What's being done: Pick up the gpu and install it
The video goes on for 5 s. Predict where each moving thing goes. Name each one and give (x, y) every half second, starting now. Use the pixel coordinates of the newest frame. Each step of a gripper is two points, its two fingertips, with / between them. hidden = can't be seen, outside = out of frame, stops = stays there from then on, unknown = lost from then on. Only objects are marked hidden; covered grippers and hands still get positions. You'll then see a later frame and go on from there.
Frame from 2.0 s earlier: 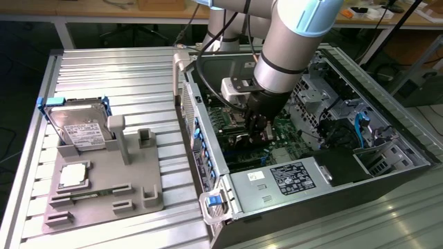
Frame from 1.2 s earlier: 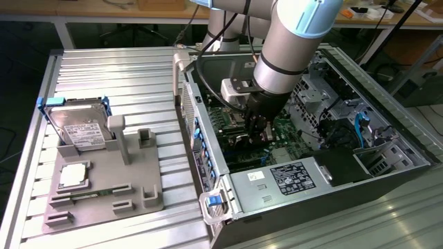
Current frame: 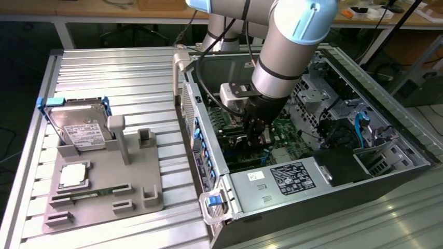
robot gripper: (253, 144)/(253, 139) (255, 142)/(253, 135) (256, 140)/(254, 132) (258, 138)/(254, 128) (259, 136)/(255, 125) (259, 136)/(255, 125) (259, 136)/(255, 125) (257, 137)/(253, 126) (254, 137)/(250, 126) (251, 138)/(247, 127) (248, 137)/(245, 126)

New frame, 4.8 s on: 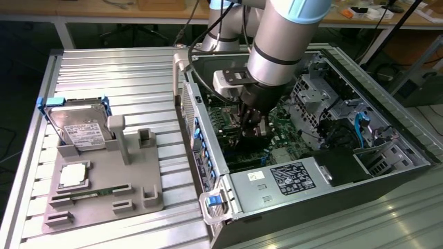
robot gripper: (249, 138)/(246, 127) (247, 134)/(244, 123) (246, 130)/(243, 119) (240, 127)/(238, 115) (226, 127)/(225, 115) (221, 129)/(220, 117) (220, 130)/(220, 119) (220, 131)/(219, 120) (219, 130)/(218, 120) stops

